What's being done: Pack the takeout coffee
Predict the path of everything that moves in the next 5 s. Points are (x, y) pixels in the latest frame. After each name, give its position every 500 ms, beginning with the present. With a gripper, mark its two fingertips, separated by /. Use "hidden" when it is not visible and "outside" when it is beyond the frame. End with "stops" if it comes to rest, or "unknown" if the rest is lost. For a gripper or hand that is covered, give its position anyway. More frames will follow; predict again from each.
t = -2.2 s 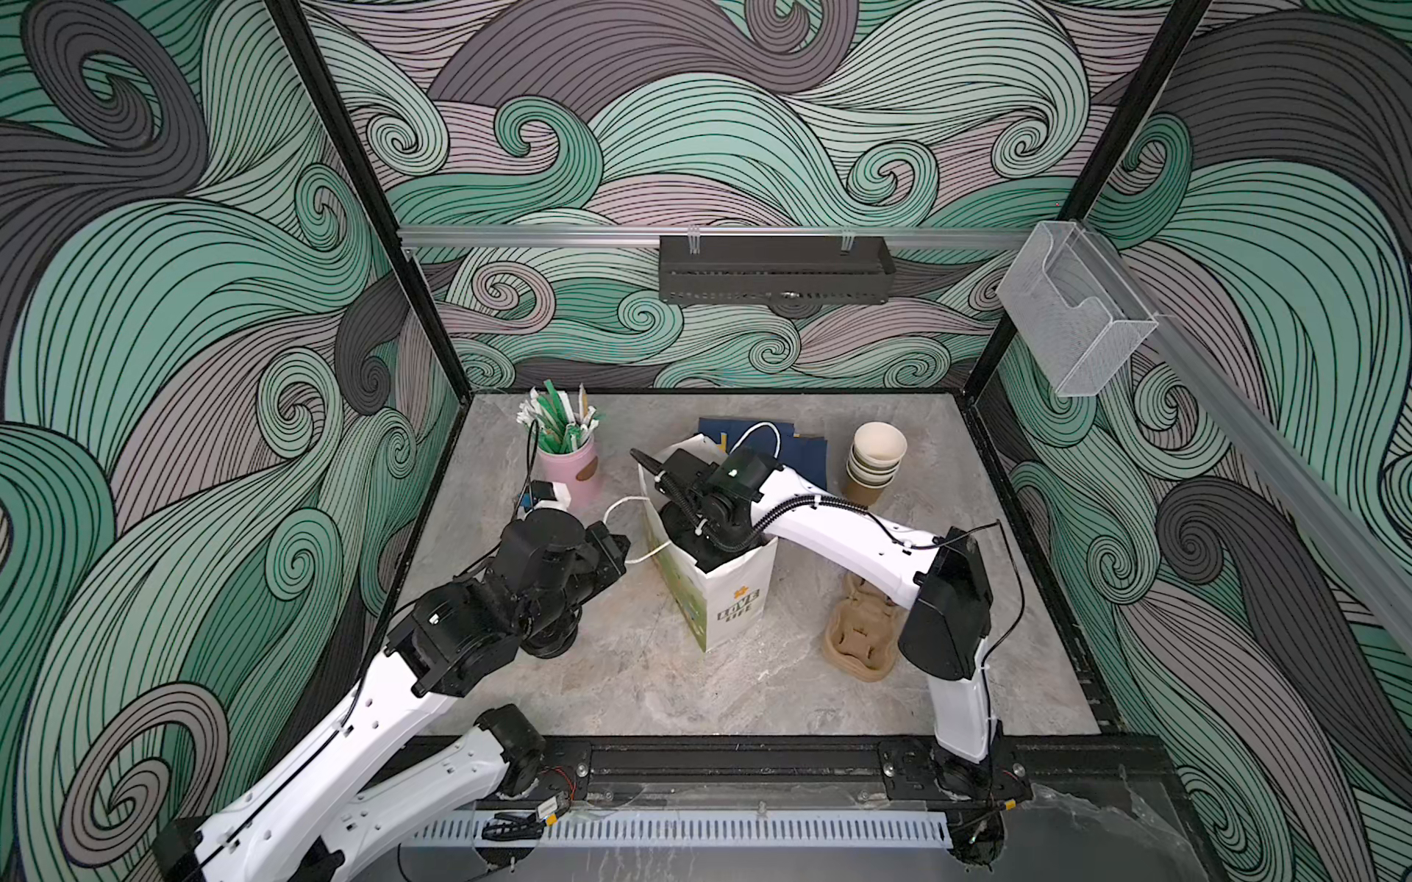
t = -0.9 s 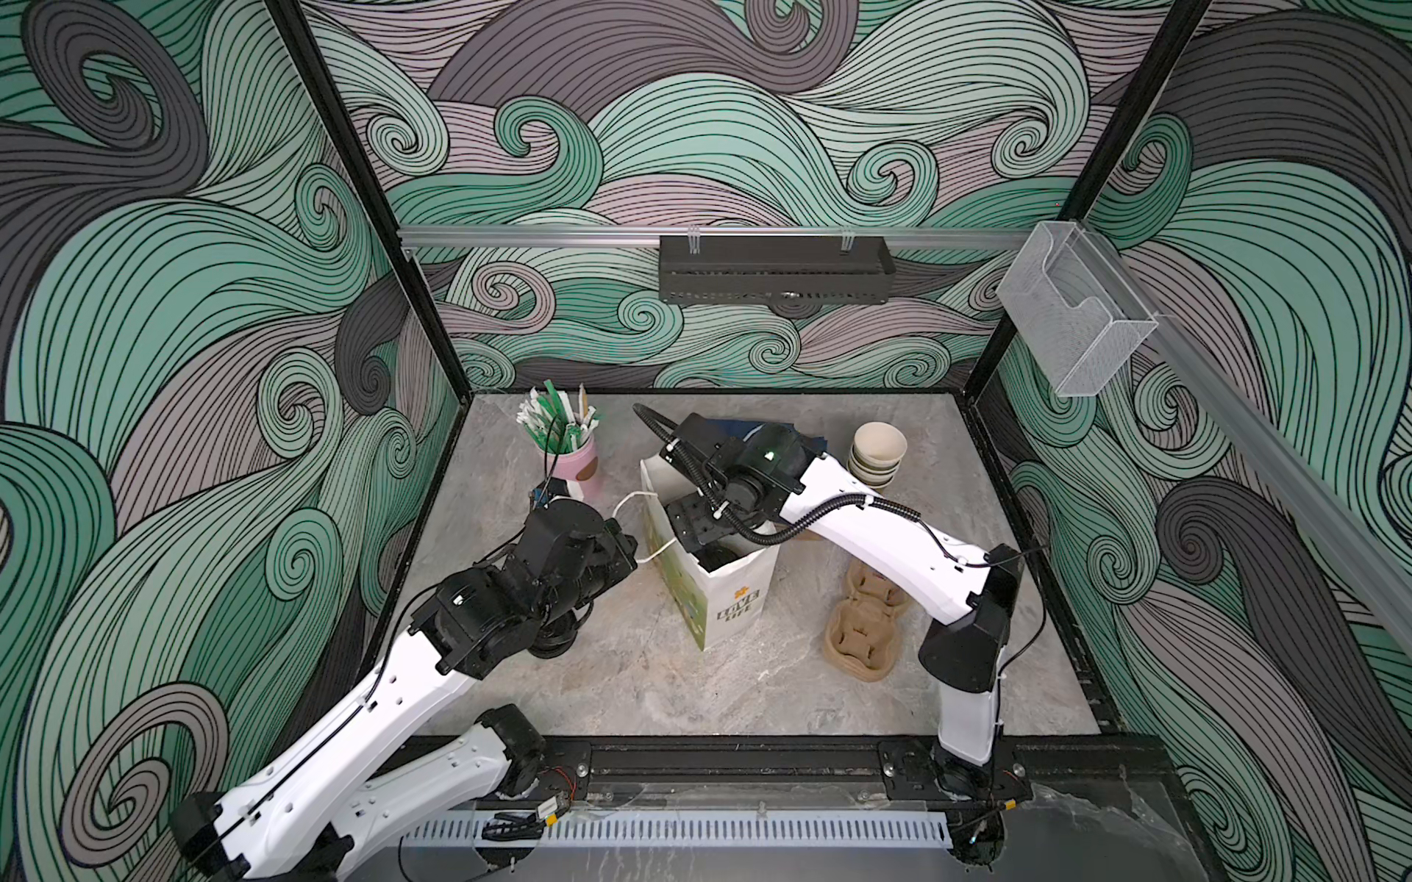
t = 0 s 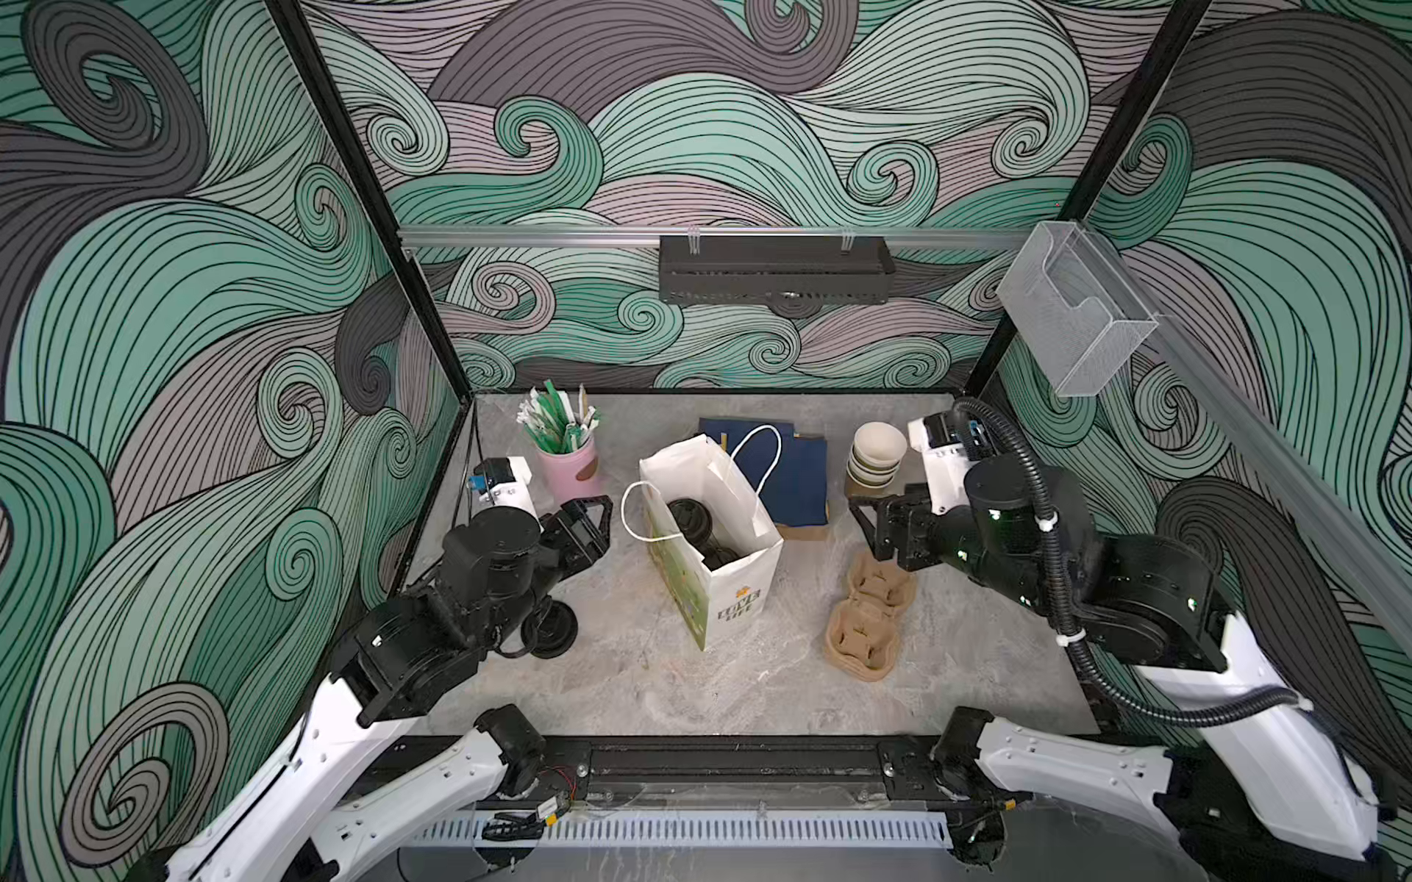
green straw: (560, 423) (560, 423) (560, 423) (560, 423) (560, 423) (560, 423) (560, 423) (560, 420) (560, 410) (555, 393) (545, 481)
robot's left gripper: (581, 518)/(613, 501) (557, 531)/(589, 512) (555, 504)/(590, 485) (548, 425)/(578, 413) (543, 391)/(564, 384) (539, 374)/(558, 366) (542, 378)/(556, 372) (550, 382)/(551, 382) (538, 355)/(540, 355) (508, 314)/(510, 314) (501, 398)/(503, 397)
robot's right gripper: (844, 501)/(895, 489) (852, 559)/(898, 570) (846, 506)/(886, 520) (849, 509)/(886, 522) (858, 516)/(896, 530) (860, 525)/(898, 538) (861, 527)/(899, 540) (870, 530)/(908, 543) (873, 531)/(912, 544) (892, 508)/(931, 516) (760, 469)/(787, 443)

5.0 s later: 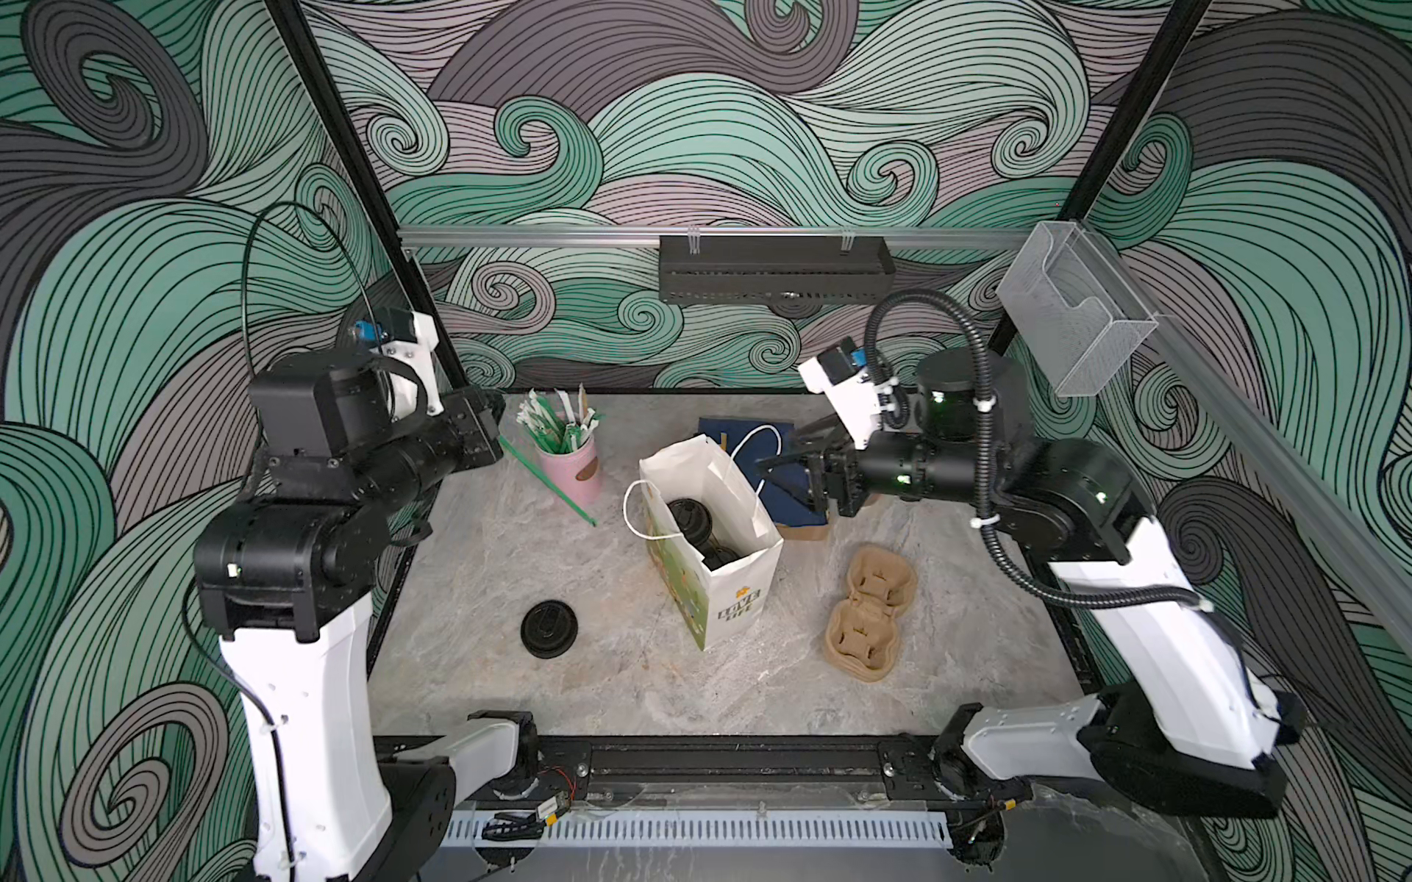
green straw: (545, 481) (583, 570) (607, 602) (639, 574) (680, 538) (711, 510) stops
robot's left gripper: (501, 397)/(503, 397) (546, 507)/(548, 507) (560, 516)/(561, 515) (548, 510)/(572, 497) (498, 504)/(526, 475) (510, 516)/(540, 486) (531, 454)/(561, 438) (571, 387)/(594, 383) (575, 382)/(586, 380) stops
robot's right gripper: (760, 468)/(787, 443) (606, 569)/(619, 525) (561, 594)/(570, 569) (562, 571)/(563, 569) (695, 401)/(696, 400) (675, 476)/(689, 469) (708, 445)/(744, 431) (738, 452)/(776, 440) (742, 456)/(780, 442) (753, 452)/(791, 439) (756, 447)/(795, 434)

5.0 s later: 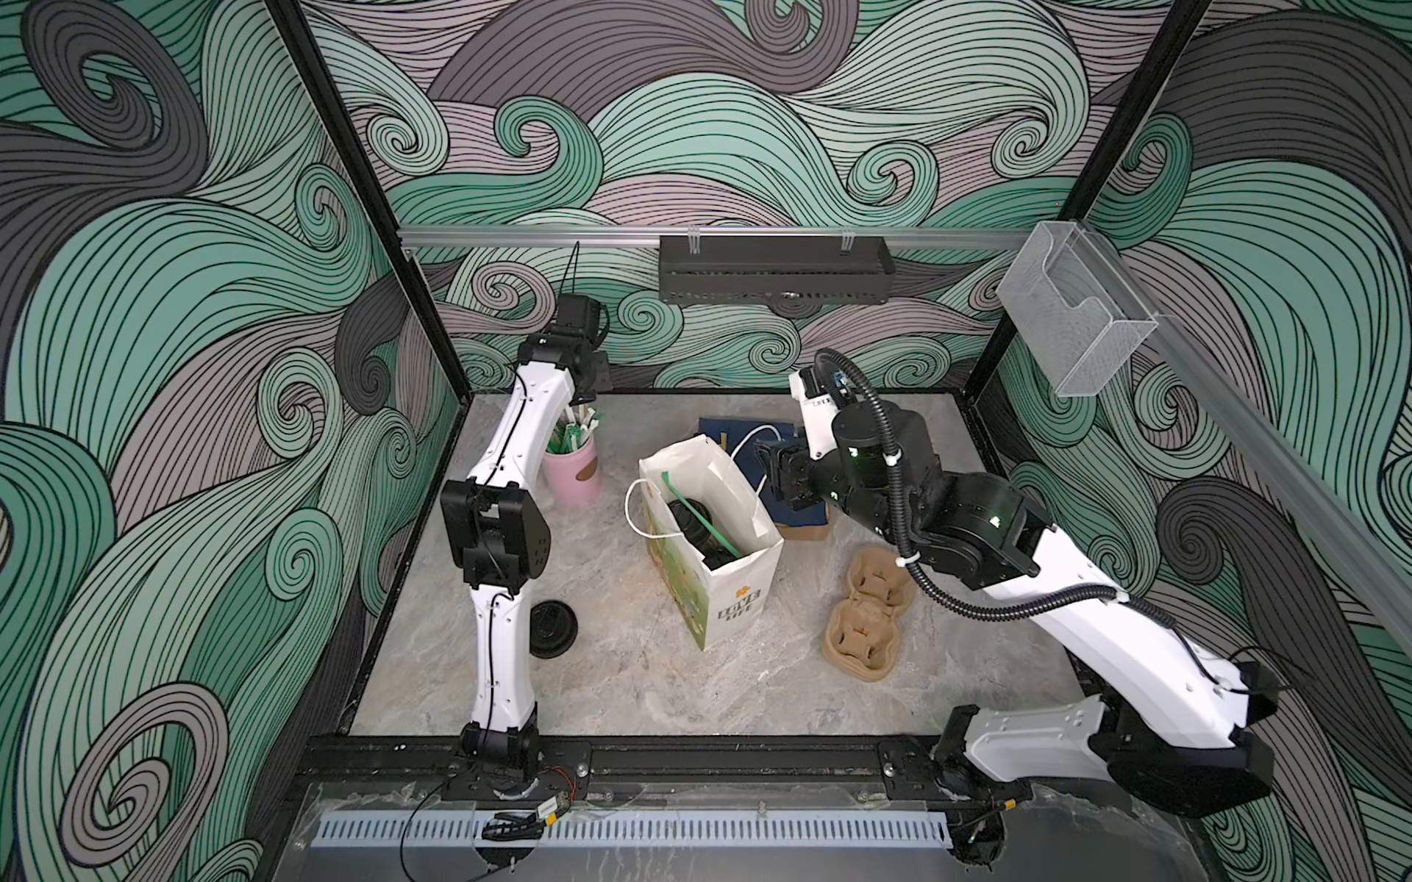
wooden stirrer: (580, 421) (578, 415) (567, 384) (537, 439) (549, 517) (587, 597) (574, 606) (664, 487) (719, 465) (691, 516) (686, 525)
robot's left gripper: (584, 382)/(587, 381) (579, 372)/(581, 372) (551, 310)/(553, 310) (493, 303)/(496, 303) (552, 500)/(554, 500) (563, 531)/(564, 531) (554, 527)/(567, 527) (465, 525)/(509, 498) (495, 536)/(534, 506) (500, 536)/(539, 507) (548, 488)/(581, 465)
robot's right gripper: (756, 447)/(795, 434) (773, 441)/(813, 430) (783, 457)/(823, 445) (713, 456)/(742, 430) (576, 538)/(591, 496) (552, 600)/(560, 565) (553, 586)/(554, 581) (651, 465)/(654, 461) (707, 430)/(712, 427) (673, 502)/(695, 491) (760, 453)/(791, 442)

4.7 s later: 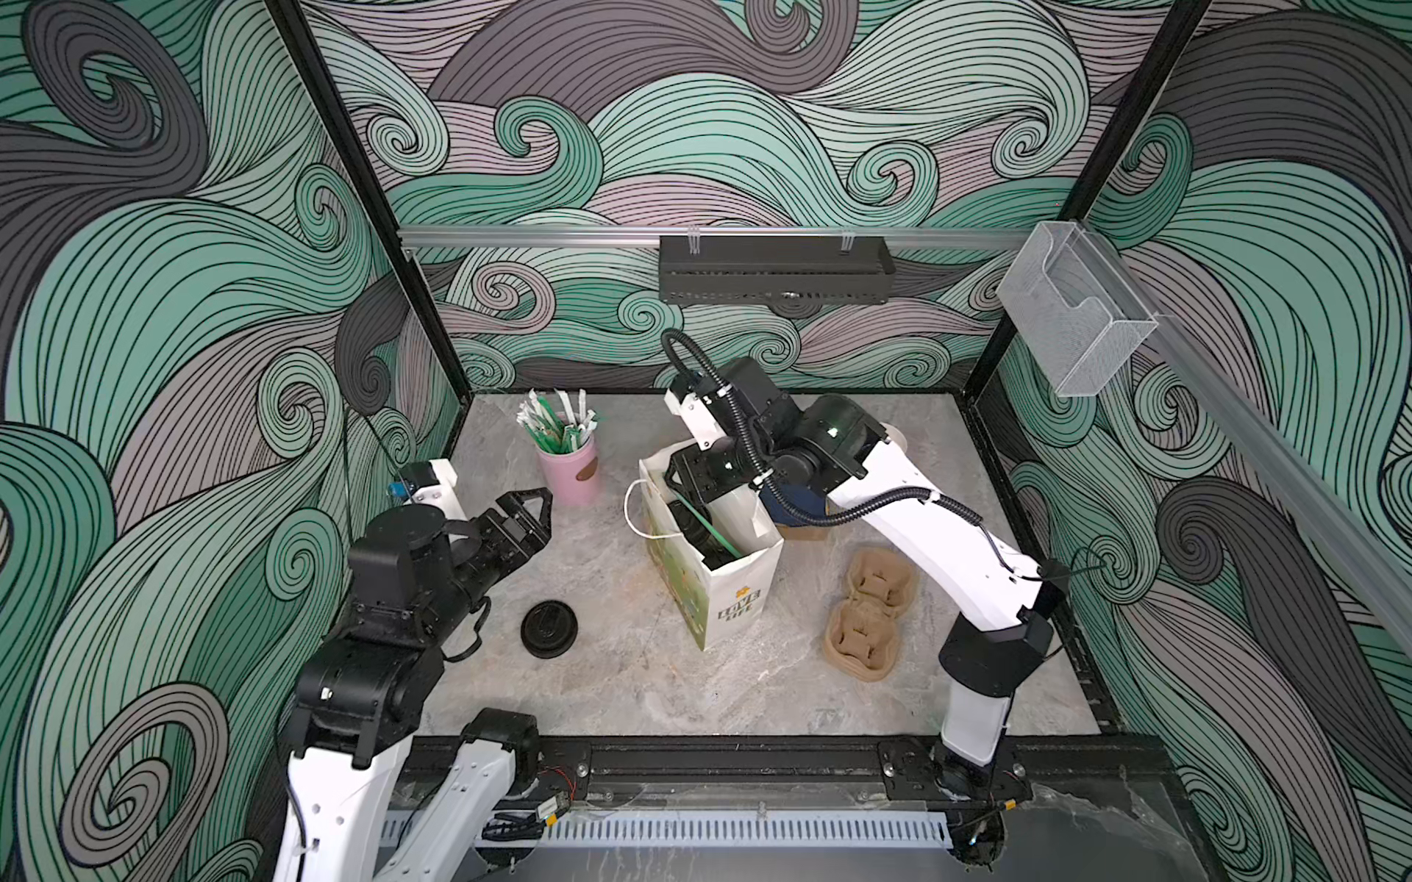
white paper bag: (708, 536) (708, 536) (708, 536) (708, 536) (708, 536) (708, 536) (699, 538) (676, 545) (660, 550) stops
coffee cup with black lid: (691, 525) (691, 525) (691, 525) (691, 525) (691, 525) (691, 525) (684, 525) (661, 531) (642, 535) stops
green straw: (702, 516) (702, 516) (702, 516) (702, 516) (702, 516) (702, 516) (693, 518) (670, 524) (652, 529) stops
wooden stirrer: (686, 525) (686, 525) (686, 525) (686, 525) (686, 525) (686, 525) (664, 529) (640, 538) (622, 544) stops
robot's left gripper: (512, 521)/(550, 492) (571, 487)/(603, 468) (604, 521)/(638, 504) (607, 503)/(642, 486) (616, 506)/(652, 489) (627, 529)/(665, 509) (615, 522)/(617, 521) (584, 529)/(586, 528) (577, 524)/(579, 523) (556, 532)/(580, 520) (549, 522)/(574, 508)
robot's right gripper: (668, 481)/(694, 470) (867, 483)/(900, 483) (876, 553)/(909, 566) (903, 469)/(933, 483) (854, 514)/(881, 525) (828, 508)/(853, 519) (832, 506)/(856, 516) (785, 482)/(808, 487) (732, 490)/(759, 490) (718, 503)/(743, 499) (733, 504)/(735, 503)

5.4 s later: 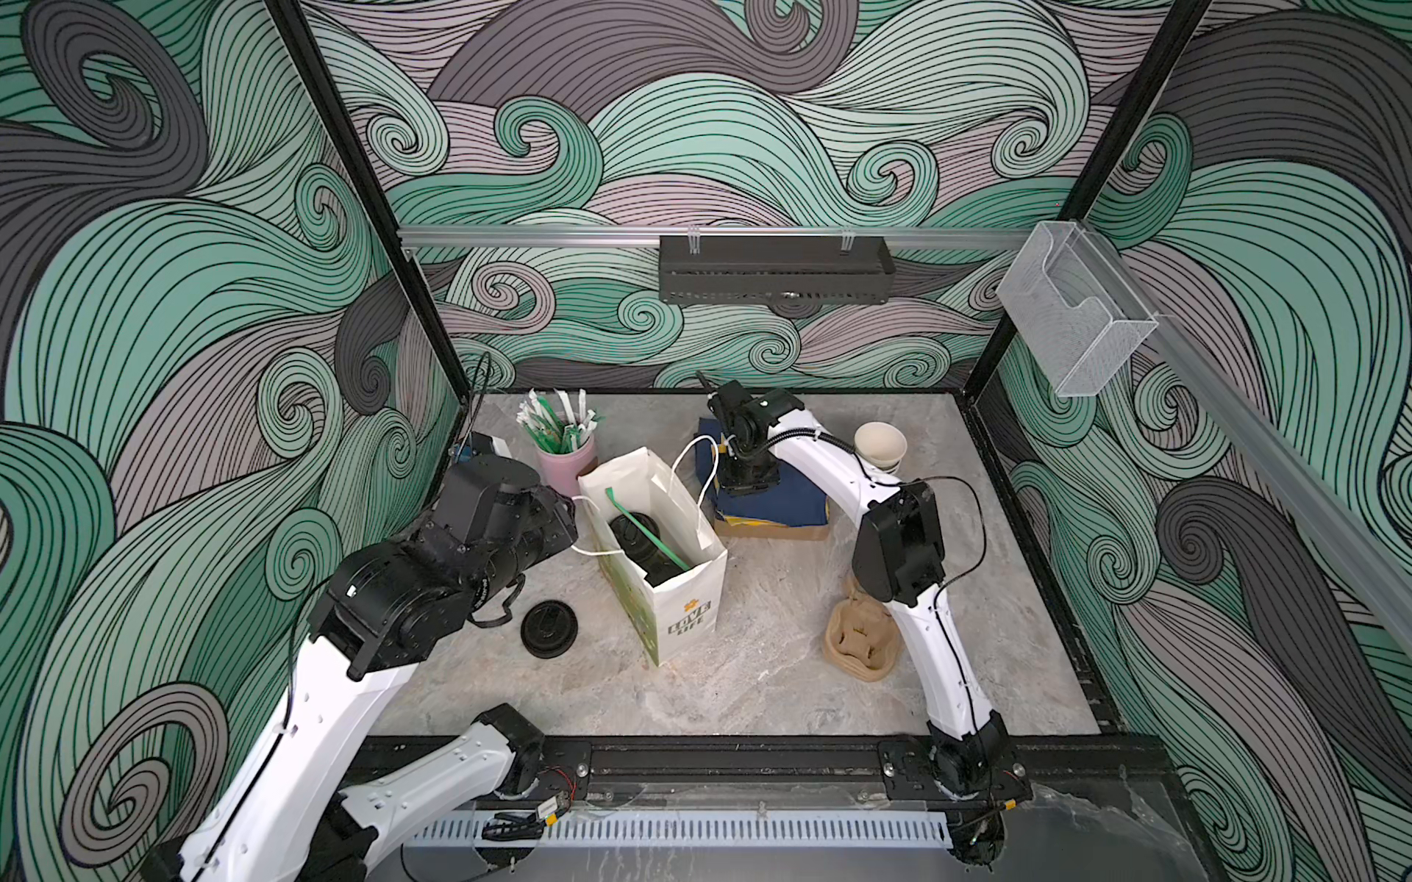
robot's left gripper: (547, 517)/(573, 503) (543, 518)/(570, 503) (543, 518)/(570, 503) (544, 514)/(570, 500) (549, 508)/(576, 494) (572, 484)/(599, 473) (569, 485)/(596, 474) (568, 485)/(595, 473) (566, 484)/(593, 471) stops
robot's right gripper: (732, 495)/(742, 494) (714, 490)/(743, 488) (724, 497)/(735, 495) (734, 480)/(734, 480) (739, 481)/(739, 481) (735, 486)/(735, 486) (721, 503)/(755, 502) (729, 525)/(766, 551) (725, 517)/(743, 542) (734, 521)/(735, 522) (740, 513)/(742, 515)

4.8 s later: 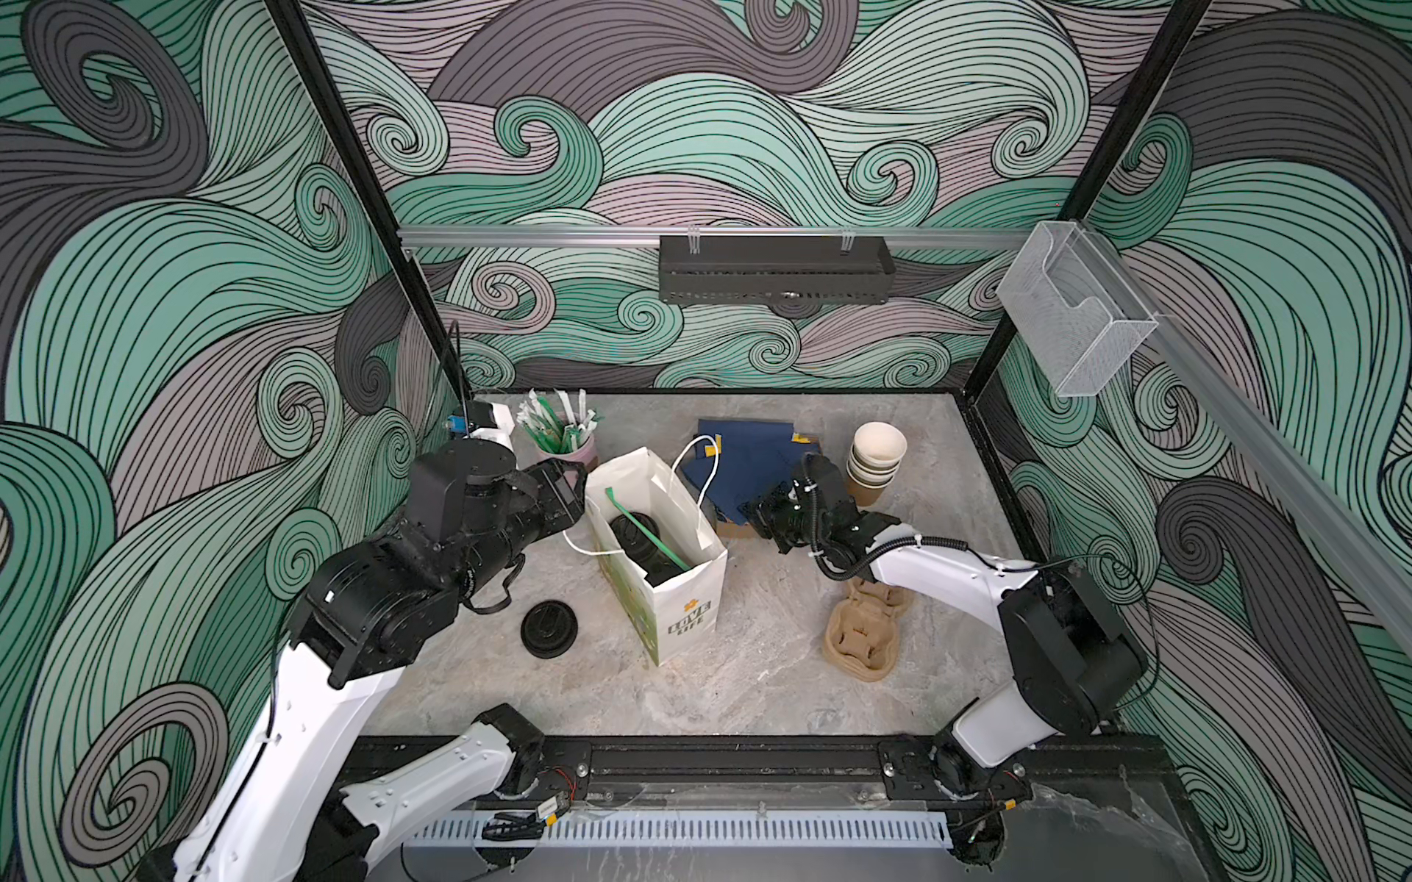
dark blue napkin: (746, 474) (748, 477) (753, 481) (780, 480) (820, 462) (833, 484) (824, 471) (761, 470) (761, 493) (765, 518) (770, 543)
robot's left gripper: (558, 480)/(585, 468) (554, 480)/(581, 468) (550, 475)/(577, 463) (615, 419)/(651, 428) (760, 441)/(793, 497) (788, 456)/(810, 499) (799, 470)/(800, 472) (754, 436)/(756, 438) (777, 483)/(778, 485) stops
robot's right gripper: (739, 509)/(739, 509) (737, 517)/(743, 527) (743, 521)/(743, 522) (793, 443)/(793, 444) (852, 442)/(853, 442) (851, 456)/(852, 456) (851, 453)/(865, 449) (962, 491)/(999, 469) (815, 515)/(841, 471) (782, 534)/(803, 483) (767, 520)/(776, 492)

